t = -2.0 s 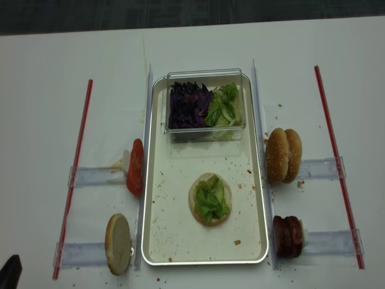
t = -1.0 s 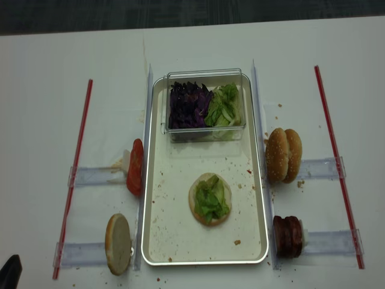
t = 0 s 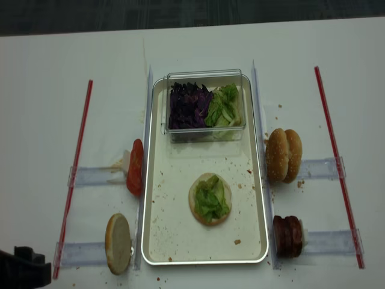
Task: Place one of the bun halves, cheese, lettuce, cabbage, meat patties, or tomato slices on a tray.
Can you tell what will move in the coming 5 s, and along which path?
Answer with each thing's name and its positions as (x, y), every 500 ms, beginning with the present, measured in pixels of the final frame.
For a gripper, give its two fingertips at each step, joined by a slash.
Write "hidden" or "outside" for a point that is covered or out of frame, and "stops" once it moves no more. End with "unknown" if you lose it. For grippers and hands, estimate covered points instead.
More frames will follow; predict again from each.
black robot gripper: outside (49, 284)/(18, 288) (58, 232)/(27, 236) (69, 166)/(42, 169) (90, 157)/(63, 159) (135, 163)/(108, 163) (153, 170)/(126, 169) (154, 174)/(129, 173) stops

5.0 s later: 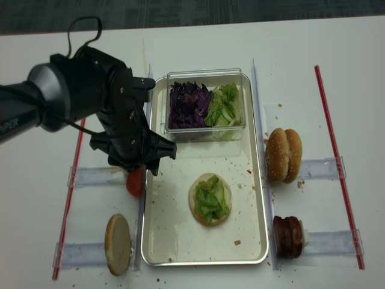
red tomato slices: (137, 164) (137, 164) (137, 163) (137, 160) (136, 158) (155, 159) (188, 161) (206, 167) (213, 175) (215, 187) (213, 193)
black robot gripper: (156, 176)/(131, 173) (154, 175)/(130, 171) (151, 173)/(131, 169) (146, 169)/(132, 166) (141, 164)/(134, 163) (159, 164)/(154, 162) (192, 167)/(188, 163) (210, 173)/(206, 168) (218, 182)/(214, 177) (219, 194)/(216, 188) (218, 199)/(215, 193)

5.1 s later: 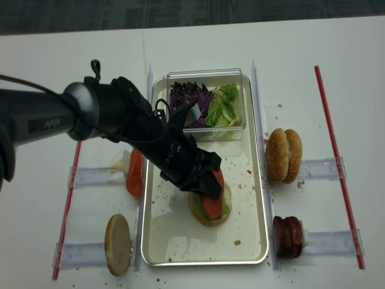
black robot gripper: (218, 199)/(215, 193) (228, 198)/(200, 196) (228, 194)/(197, 194) (225, 173)/(197, 174) (223, 153)/(196, 154) (220, 133)/(196, 134) (185, 147)/(164, 148) (137, 161)/(124, 160) (107, 154)/(87, 153) (71, 157)/(32, 162) (54, 230)/(11, 237)

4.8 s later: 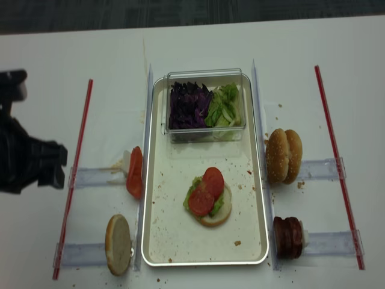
black robot gripper: (62, 188)/(19, 193) (45, 274)/(2, 284) outside (34, 249)/(4, 265) (27, 255)/(23, 256) stops

